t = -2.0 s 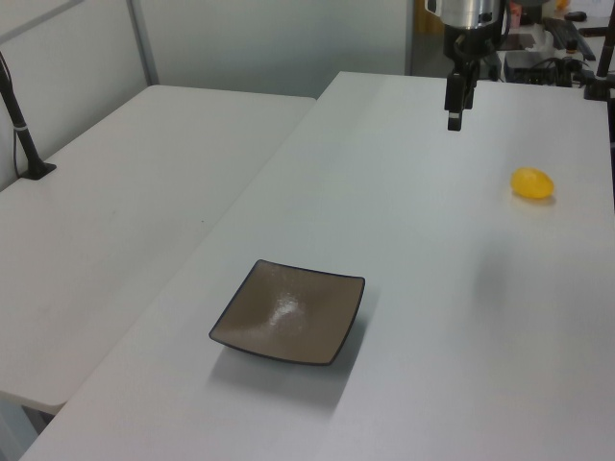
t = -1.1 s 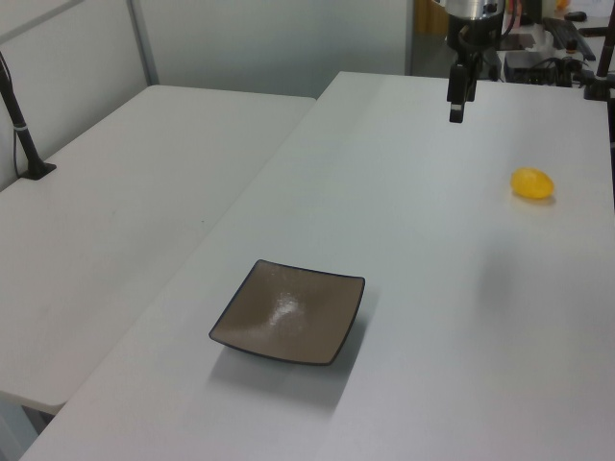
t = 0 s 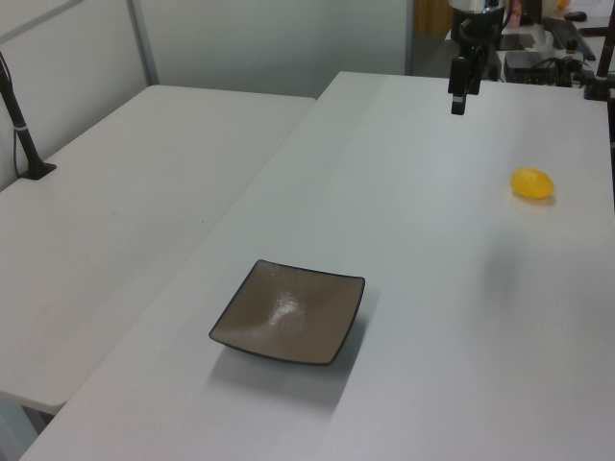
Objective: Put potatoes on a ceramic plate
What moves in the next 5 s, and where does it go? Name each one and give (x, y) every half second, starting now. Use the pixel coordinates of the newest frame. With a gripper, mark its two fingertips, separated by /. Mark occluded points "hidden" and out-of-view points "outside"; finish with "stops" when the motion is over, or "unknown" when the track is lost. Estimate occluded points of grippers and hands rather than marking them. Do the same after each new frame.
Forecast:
yellow potato: (532, 183) (532, 183) (532, 183) (532, 183) (532, 183) (532, 183) (532, 183) (532, 183) (532, 183) (533, 181) (527, 170)
gripper: (473, 97)/(459, 115) (484, 104)/(468, 123) (501, 107)/(482, 125) (510, 115)/(487, 131) (521, 127)/(494, 142) (535, 143)/(510, 158) (542, 149)/(520, 165) (545, 160)/(523, 176) (544, 177)/(523, 193) (541, 181)/(526, 193) (535, 171)/(520, 182)

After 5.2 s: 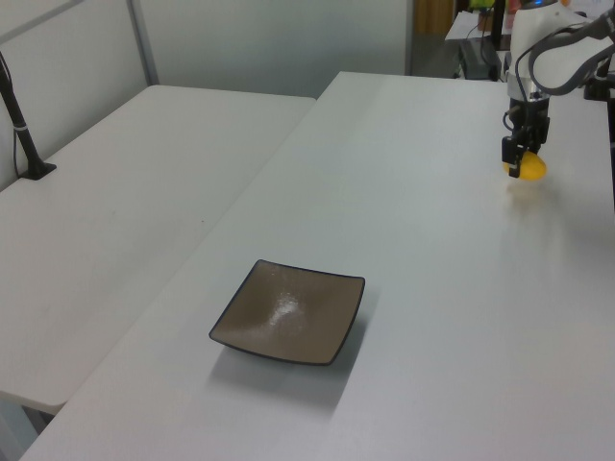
yellow potato: (525, 165) (482, 138) (426, 132) (362, 176) (317, 244) (301, 291) (289, 309) (294, 313) (299, 313) stops
gripper: (532, 166)/(516, 178) (491, 141)/(474, 145) (434, 134)/(414, 131) (370, 180)/(346, 172) (319, 262)/(293, 258) (317, 286)/(285, 285) (316, 247)/(278, 243) (391, 203)/(362, 218) (457, 181)/(445, 207) (469, 128)/(456, 150) (473, 114)/(459, 134)

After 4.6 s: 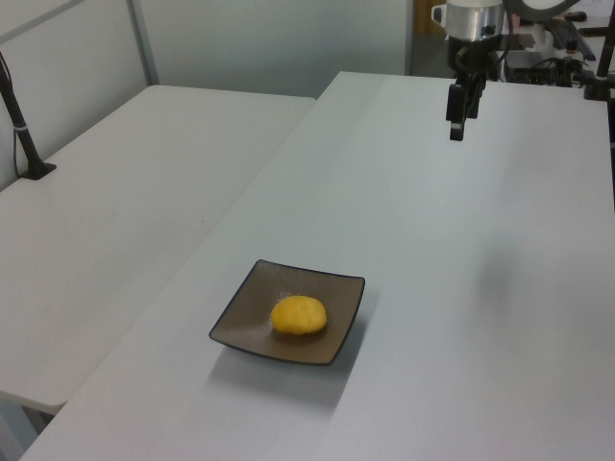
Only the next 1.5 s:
gripper: (471, 120)/(458, 141) (473, 114)/(459, 134) (474, 114)/(459, 133) (476, 103)/(460, 120)

